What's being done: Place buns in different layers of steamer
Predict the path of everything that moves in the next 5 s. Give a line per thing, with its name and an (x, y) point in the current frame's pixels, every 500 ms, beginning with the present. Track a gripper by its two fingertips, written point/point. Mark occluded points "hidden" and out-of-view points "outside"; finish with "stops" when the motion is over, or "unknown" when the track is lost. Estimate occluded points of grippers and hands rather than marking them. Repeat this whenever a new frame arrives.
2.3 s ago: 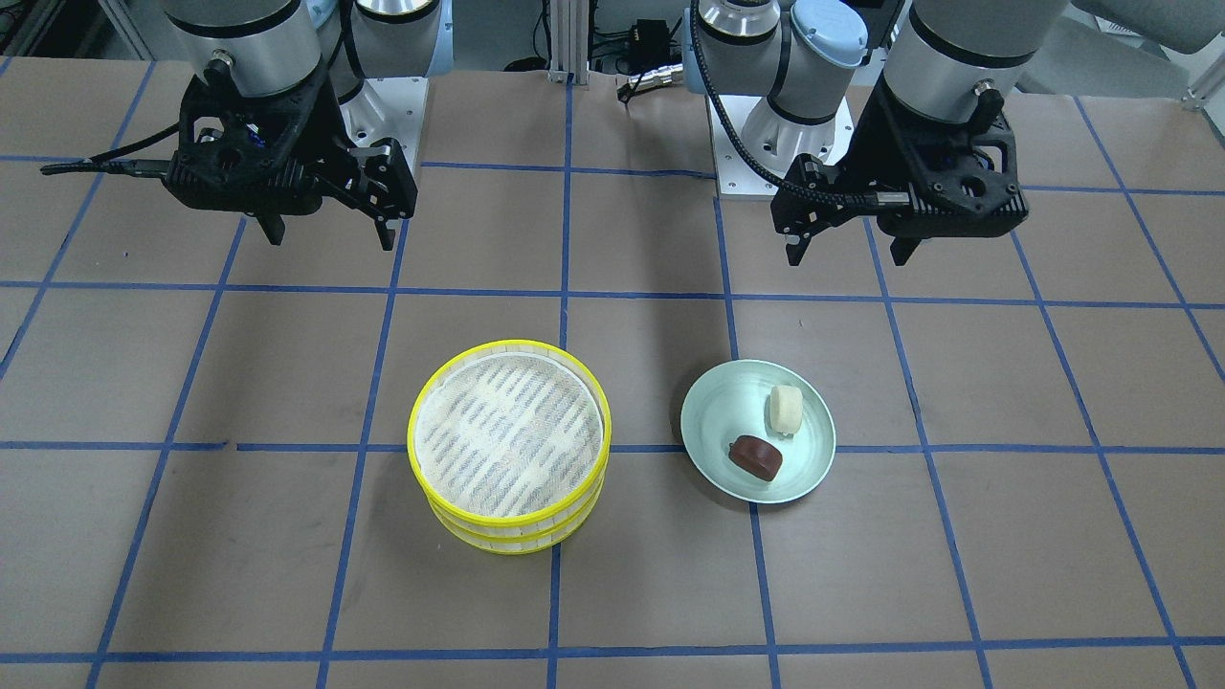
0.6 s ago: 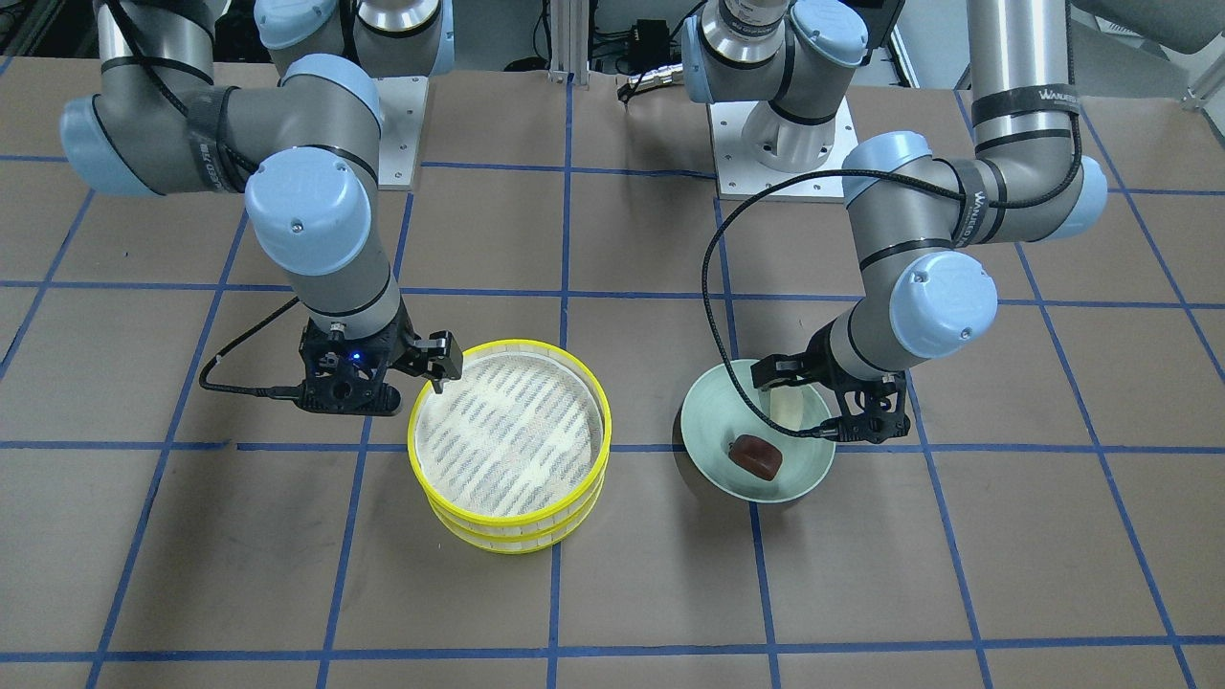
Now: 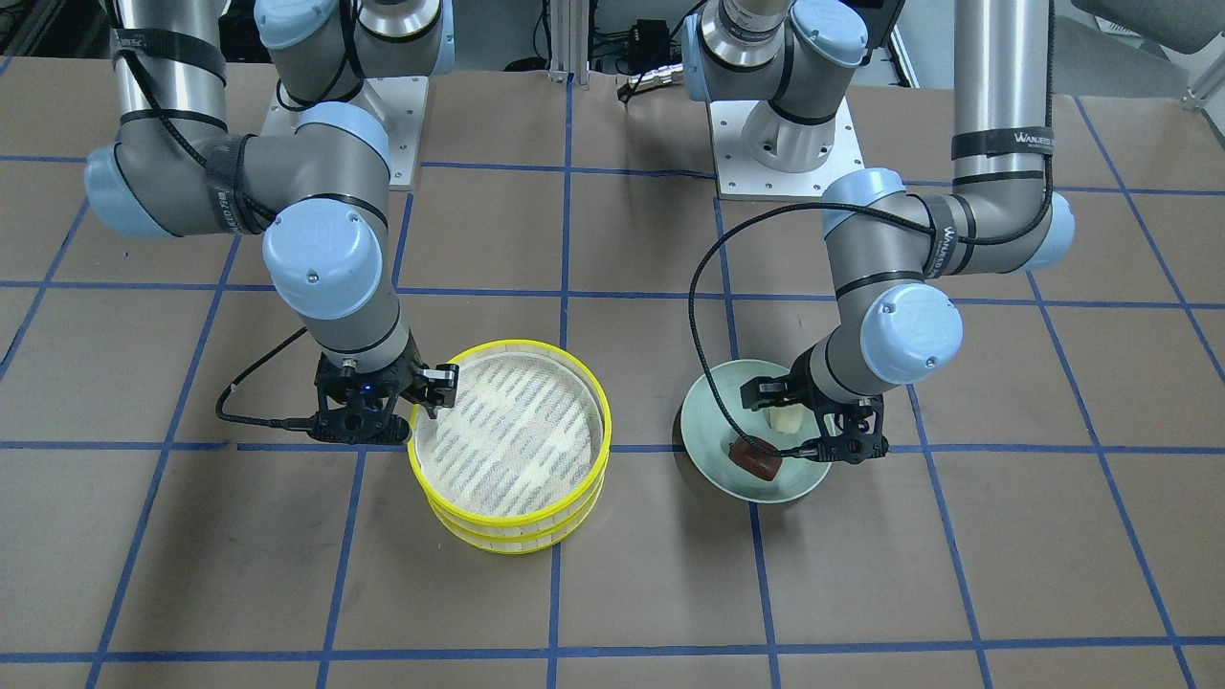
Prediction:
yellow-rimmed steamer layer: (509, 438) (499, 420) (452, 410) (383, 411) (307, 416) (232, 421) (207, 421) (217, 420) (248, 422) (331, 421) (461, 418)
white bun: (785, 408) (785, 411) (783, 413) hidden hidden hidden hidden hidden (503, 413) hidden hidden
robot's left gripper: (817, 399)/(756, 404) (808, 403)/(754, 407) (791, 407)/(775, 408) (793, 414)/(787, 414) (685, 391)/(679, 391) (570, 389)/(564, 390) (542, 387)/(525, 389) (566, 382)/(495, 388) (570, 386)/(496, 391) (689, 429)/(613, 430) (801, 454)/(729, 456)
robot's right gripper: (436, 409)/(378, 407) (407, 409)/(399, 409) (367, 392)/(359, 391) (224, 407)/(216, 407) (119, 419)/(110, 419) (108, 419)/(100, 419) (109, 417)/(101, 417) (115, 413)/(107, 413) (141, 414)/(133, 414) (221, 417)/(212, 416) (367, 406)/(359, 405)

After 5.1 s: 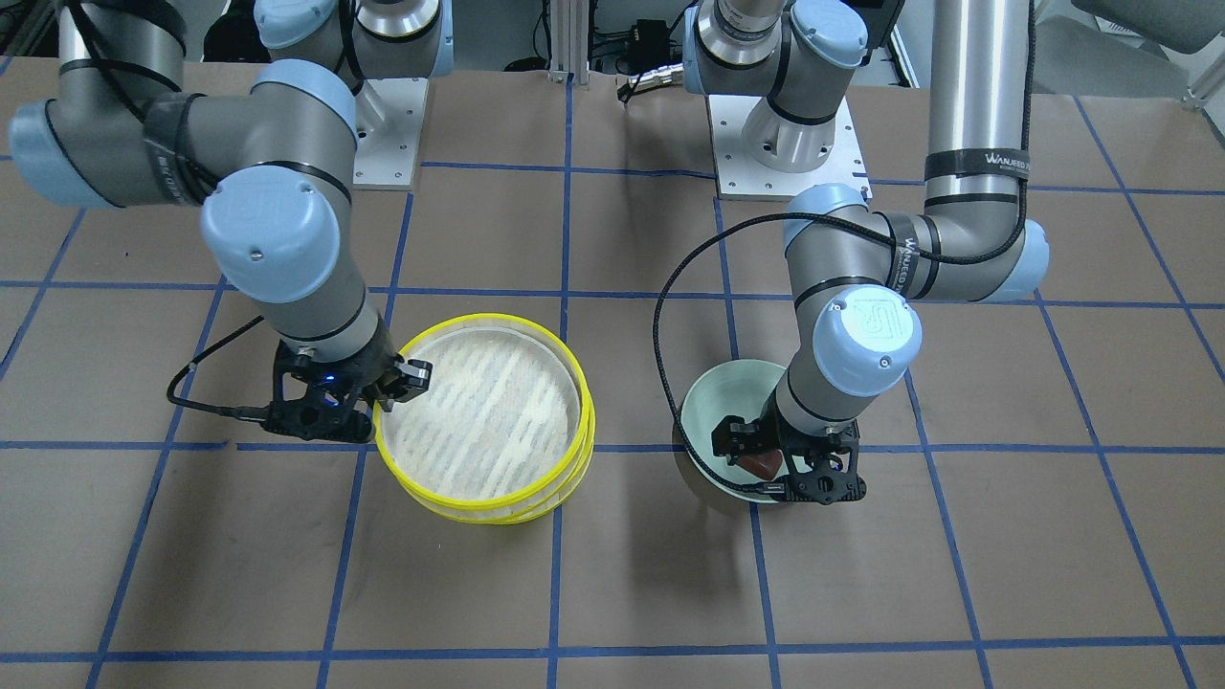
brown bun: (754, 457) (758, 460) (761, 462) (753, 456) (737, 444) (620, 402) (541, 376) (533, 380) stops
robot's left gripper: (803, 456)/(732, 458) (792, 453)/(726, 455) (779, 455)/(740, 456) (773, 459)/(762, 459) (736, 431)/(724, 431) (600, 384)/(590, 386) (533, 364)/(521, 367) (540, 365)/(492, 377) (602, 391)/(528, 399) (762, 414)/(675, 412) (895, 351)/(796, 347)
robot's right gripper: (384, 403)/(376, 402) (409, 398)/(402, 398) (403, 395)/(395, 394) (409, 395)/(389, 393) (417, 393)/(339, 387) (367, 321)/(265, 311) (329, 292)/(224, 280) (330, 289)/(225, 277) (331, 289)/(226, 278) (331, 290)/(225, 278) (327, 308)/(219, 296)

